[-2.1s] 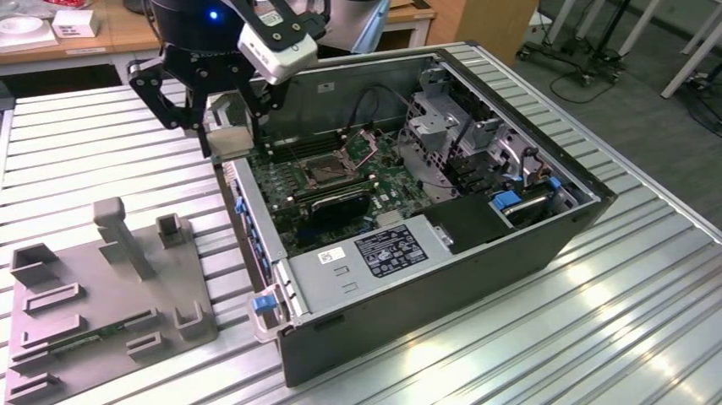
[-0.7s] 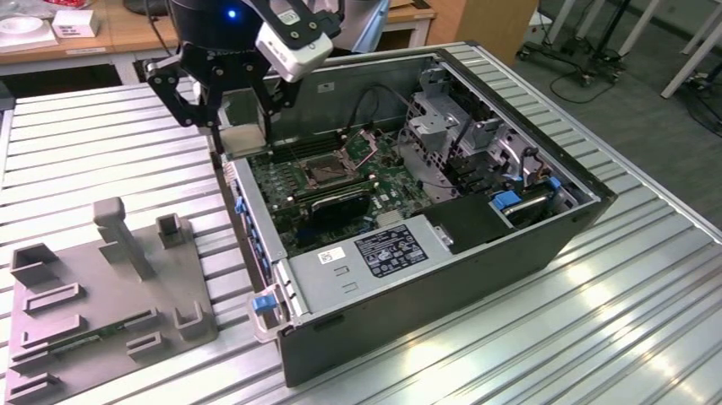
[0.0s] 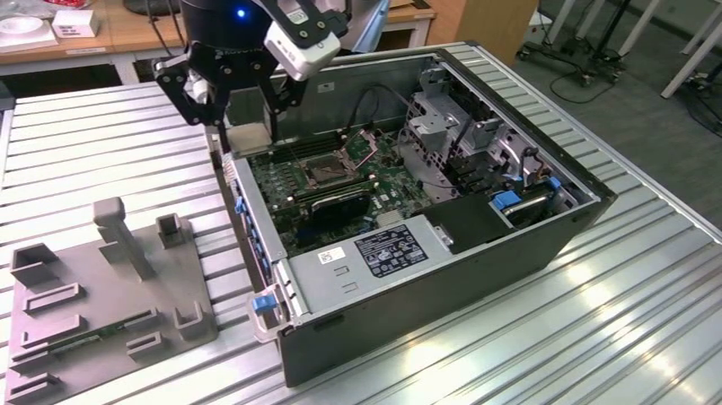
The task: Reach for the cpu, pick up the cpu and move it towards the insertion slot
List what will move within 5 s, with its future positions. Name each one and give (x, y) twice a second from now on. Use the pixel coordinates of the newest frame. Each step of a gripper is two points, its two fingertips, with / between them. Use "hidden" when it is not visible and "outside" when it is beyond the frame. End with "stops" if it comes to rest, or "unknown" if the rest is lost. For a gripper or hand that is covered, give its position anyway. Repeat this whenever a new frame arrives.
silver square CPU: (248, 137) (252, 137) (257, 136) (262, 135) (267, 134) (271, 134) (274, 134) (275, 134) (278, 133) (285, 131) (292, 130)
gripper: (270, 139)/(229, 147) (274, 138)/(234, 147) (278, 137)/(238, 146) (282, 136)/(243, 145) (287, 135)/(247, 144) (291, 134)/(252, 143) (293, 134)/(255, 142) (293, 134)/(255, 142) (296, 133)/(258, 142) (302, 132)/(264, 141) (309, 131)/(272, 139)

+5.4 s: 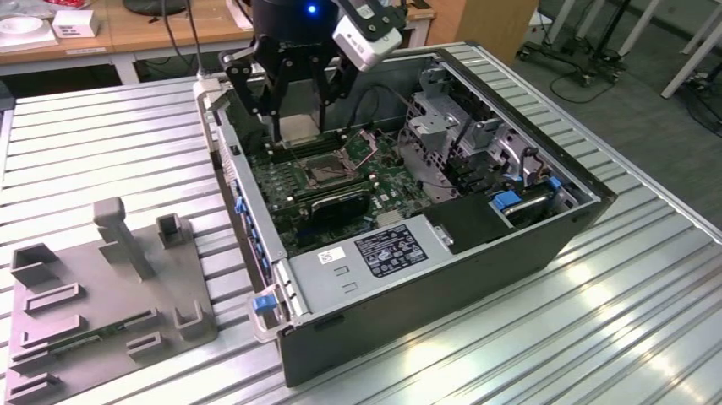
silver square CPU: (298, 128) (308, 126) (318, 124) (328, 122) (334, 119) (338, 114) (341, 109) (335, 102) (329, 95) (326, 90) (324, 87)
gripper: (315, 130)/(278, 138) (324, 128)/(289, 136) (334, 126)/(298, 134) (343, 124)/(308, 132) (351, 122)/(317, 130) (356, 118)/(323, 125) (354, 111)/(322, 118) (348, 103)/(316, 109) (343, 96)/(312, 102) (338, 90)/(307, 95) (334, 85)/(304, 90)

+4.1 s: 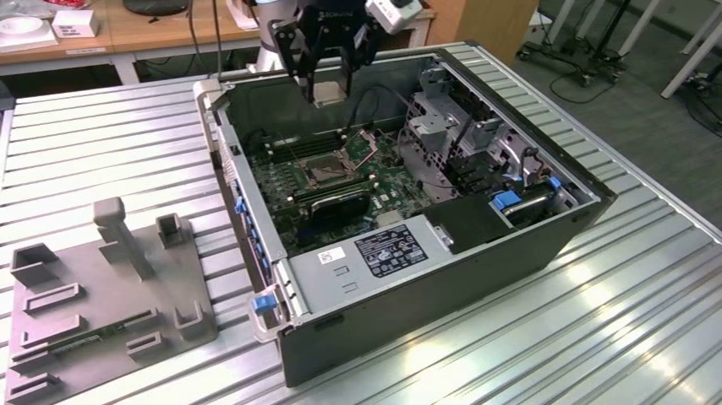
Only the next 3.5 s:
silver square CPU: (328, 93) (326, 90) (324, 86) (321, 82) stops
gripper: (342, 95)/(311, 101) (337, 89)/(306, 94) (334, 85)/(304, 90) (335, 84)/(305, 89) (335, 84)/(305, 89) stops

